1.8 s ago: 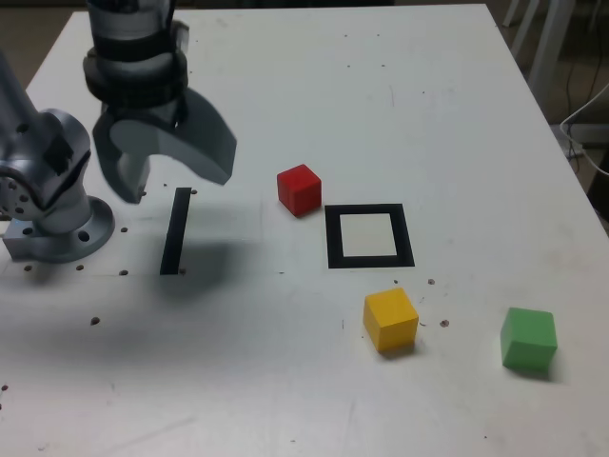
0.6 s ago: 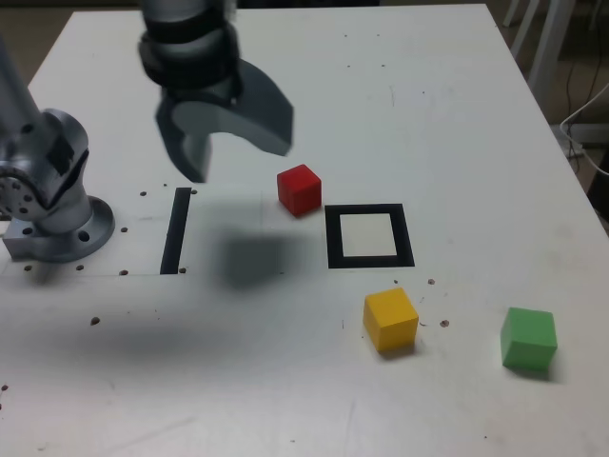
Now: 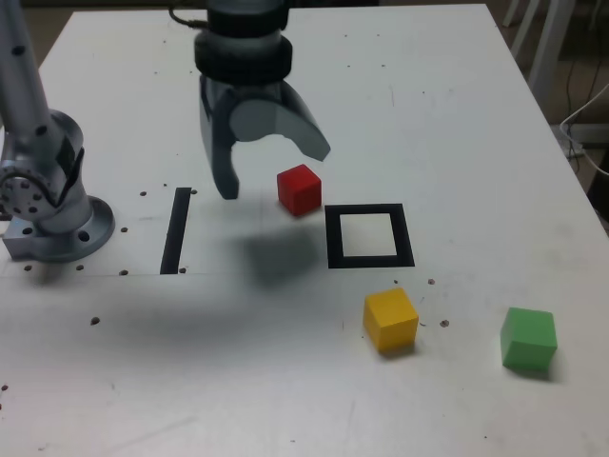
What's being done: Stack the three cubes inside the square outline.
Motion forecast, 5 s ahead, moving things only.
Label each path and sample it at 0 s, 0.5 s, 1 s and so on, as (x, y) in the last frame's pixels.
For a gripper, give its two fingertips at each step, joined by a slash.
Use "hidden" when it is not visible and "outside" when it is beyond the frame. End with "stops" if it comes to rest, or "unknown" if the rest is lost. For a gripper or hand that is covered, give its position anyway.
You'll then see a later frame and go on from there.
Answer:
red cube: (299, 189) (299, 189) (299, 189) (299, 189) (300, 189) (308, 188) (316, 186) (343, 197) (368, 208) (369, 210) (367, 214)
gripper: (317, 181)/(233, 186) (341, 175)/(267, 189) (342, 182)/(276, 197) (317, 187)/(272, 196) (309, 194)/(277, 201) (305, 195)/(285, 199) (318, 190)/(298, 194) (358, 199)/(337, 202) (381, 214)/(359, 217) (379, 214)/(356, 217) (383, 218)/(354, 221)

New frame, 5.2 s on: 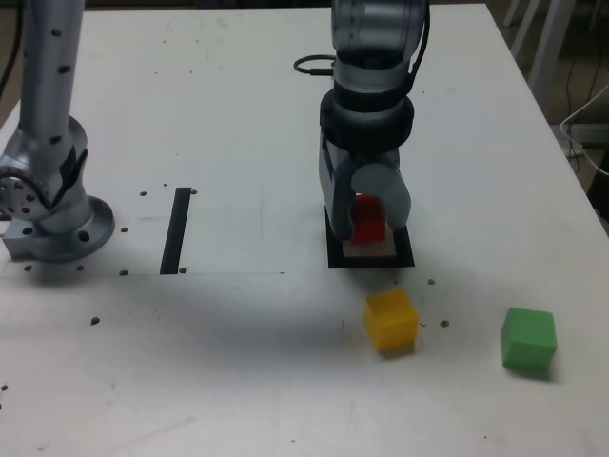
gripper: (382, 223)/(354, 225) (416, 224)/(347, 229) (430, 208)/(343, 217) (424, 213)/(334, 221) (418, 206)/(326, 215) (452, 221)/(350, 234) (436, 230)/(339, 248) (417, 278)/(328, 298) (427, 306)/(348, 324) (414, 317)/(362, 329) (392, 327)/(379, 331)

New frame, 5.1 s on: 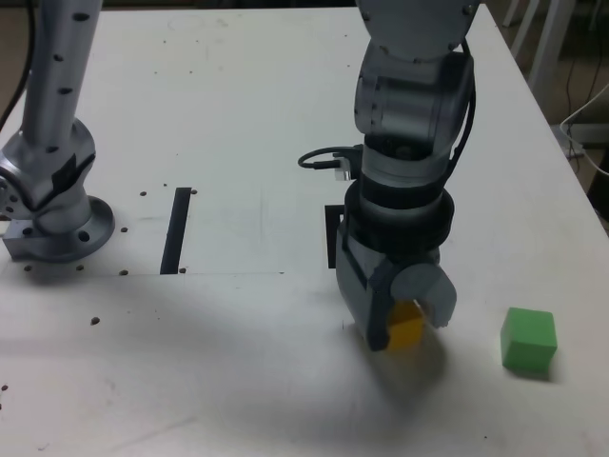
yellow cube: (397, 320) (376, 286) (381, 236) (374, 190) (368, 175) (365, 177) (367, 186) (367, 193) (367, 193) (367, 194) (366, 199)
gripper: (386, 328)/(381, 329) (362, 292)/(359, 292) (365, 245)/(362, 245) (361, 197)/(357, 197) (358, 178)/(354, 178) (349, 183)/(345, 183) (355, 194)/(352, 195) (362, 202)/(355, 203) (373, 199)/(353, 202) (389, 198)/(353, 203) (426, 192)/(343, 202)

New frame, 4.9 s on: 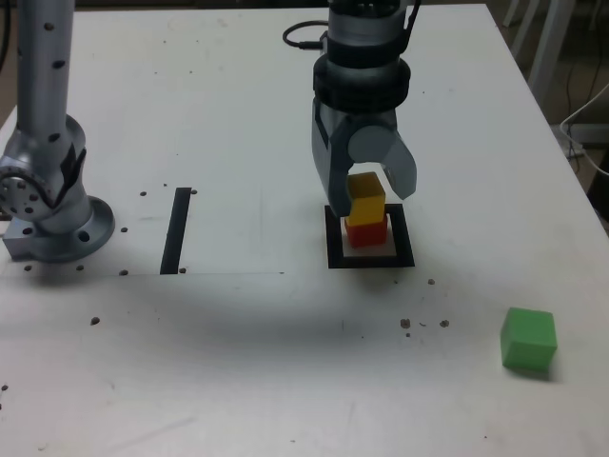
green cube: (528, 339) (528, 339) (528, 339) (528, 339) (528, 339) (528, 339) (528, 339) (526, 339) (523, 340) (519, 336) (510, 317)
gripper: (425, 191)/(343, 201) (442, 186)/(355, 195) (445, 175)/(350, 190) (495, 197)/(387, 213) (549, 235)/(434, 246) (593, 286)/(475, 291) (589, 318)/(480, 315) (584, 323)/(487, 317) (576, 340)/(491, 333) (530, 342)/(483, 337) (513, 323)/(495, 322)

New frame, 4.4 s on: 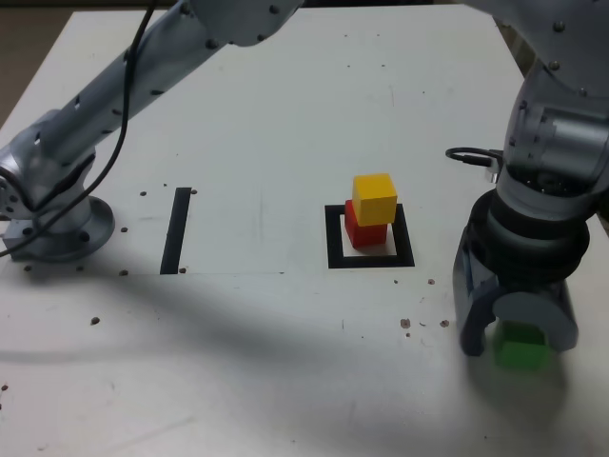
green cube: (521, 340) (512, 320) (504, 301) (465, 247) (399, 169) (373, 152) (375, 165) (379, 170) (374, 170) stops
gripper: (536, 342)/(483, 337) (517, 327)/(488, 325) (498, 327)/(495, 327) (465, 246)/(461, 246) (386, 151)/(382, 151) (360, 142)/(356, 142) (368, 162)/(363, 162) (380, 165)/(367, 165) (438, 166)/(349, 164) (424, 140)/(331, 141) (323, 146)/(231, 139)

